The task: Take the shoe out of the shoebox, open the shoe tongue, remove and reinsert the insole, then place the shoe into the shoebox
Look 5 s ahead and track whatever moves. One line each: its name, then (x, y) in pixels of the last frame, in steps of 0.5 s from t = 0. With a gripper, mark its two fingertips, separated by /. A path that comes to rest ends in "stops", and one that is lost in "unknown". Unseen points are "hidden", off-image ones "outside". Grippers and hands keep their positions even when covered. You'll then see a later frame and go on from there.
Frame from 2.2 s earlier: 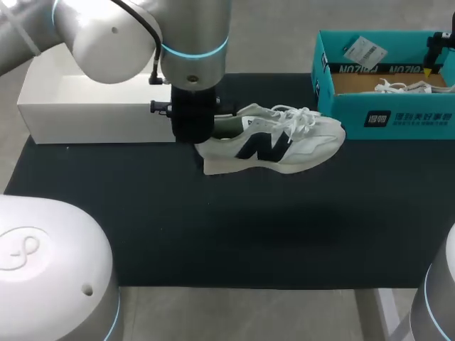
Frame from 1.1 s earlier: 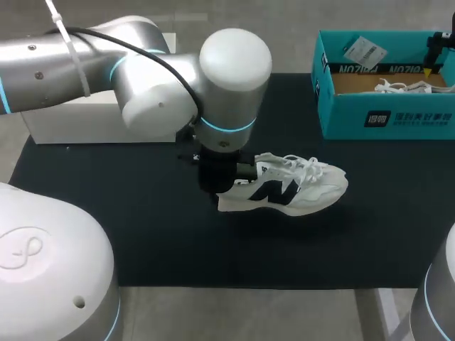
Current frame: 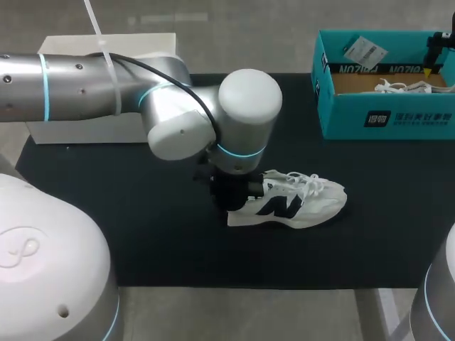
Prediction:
robot's left gripper: (228, 197)/(219, 197) (247, 183)/(213, 192) (224, 171)/(195, 193) (202, 174)/(179, 204) (194, 181)/(180, 216) (189, 178)/(192, 210) (203, 182)/(205, 210) (220, 187)/(223, 214) (229, 190)/(231, 216) (238, 190)/(240, 216) (241, 190)/(243, 213)

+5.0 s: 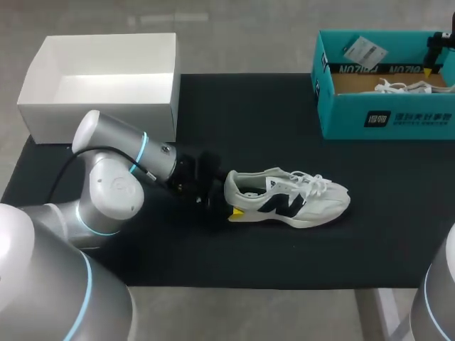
robot's right gripper: (428, 76)/outside (428, 76)/outside (428, 76)/outside (428, 76)/outside (403, 91)/(440, 97) (354, 114)/(391, 124) (325, 143)/(361, 155) (326, 144)/(362, 155) (308, 154)/(344, 164) (282, 170)/(319, 178) (264, 173)/(301, 175)

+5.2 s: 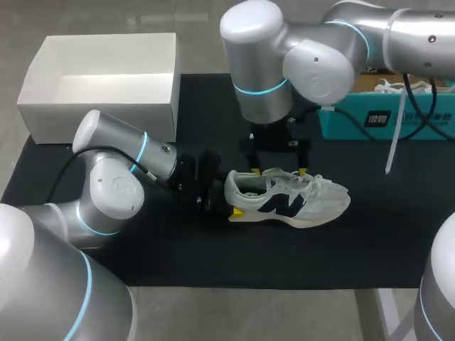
robot's right gripper: (262, 175)/(298, 175) (259, 187)/(295, 187) (269, 189)/(304, 187) (279, 183)/(304, 183) (300, 184)/(301, 184) (331, 183)/(332, 183) (342, 197)/(343, 197) (326, 183)/(352, 190) (294, 162)/(333, 164) (269, 170)/(304, 160) (267, 179)/(290, 156)

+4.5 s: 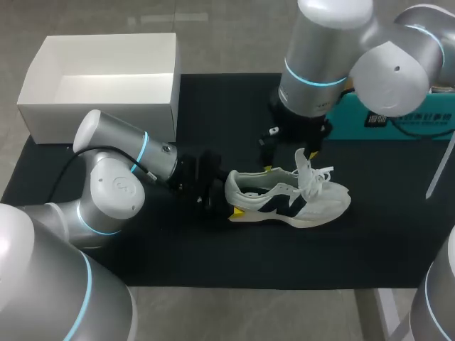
robot's right gripper: (269, 170)/(304, 160) (267, 179)/(290, 156) (271, 178)/(288, 152) (269, 175)/(275, 162) (272, 166)/(272, 166) (278, 175)/(278, 175) (280, 185)/(281, 185) (272, 202)/(272, 202) (275, 196)/(275, 196) stops

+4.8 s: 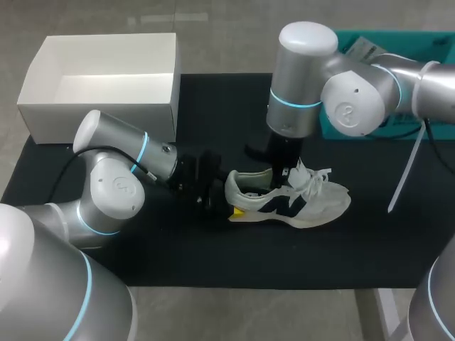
robot's right gripper: (276, 195)/(276, 195) (276, 195)/(276, 195) (276, 195)/(276, 195) (277, 196)/(277, 196) (277, 193)/(277, 193) (272, 194)/(274, 186) (270, 202)/(272, 193) (270, 203)/(271, 200) (273, 205)/(273, 204) (280, 196)/(280, 195) (278, 185)/(278, 184)

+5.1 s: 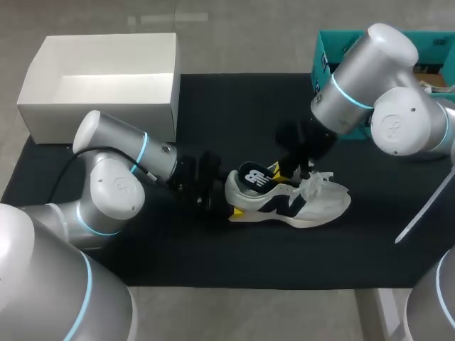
black insole with white logo: (287, 194) (274, 178) (266, 156) (265, 128) (264, 114) (264, 108) (262, 104) (256, 100) (250, 96) (246, 97) (246, 106)
robot's right gripper: (277, 181)/(277, 181) (267, 162)/(266, 161) (264, 138)/(264, 138) (261, 109)/(261, 108) (262, 90)/(262, 89) (259, 86)/(259, 85) (259, 86)/(259, 85) (250, 76)/(250, 75) (249, 78)/(249, 78) (246, 80)/(246, 79) (244, 78)/(244, 77)

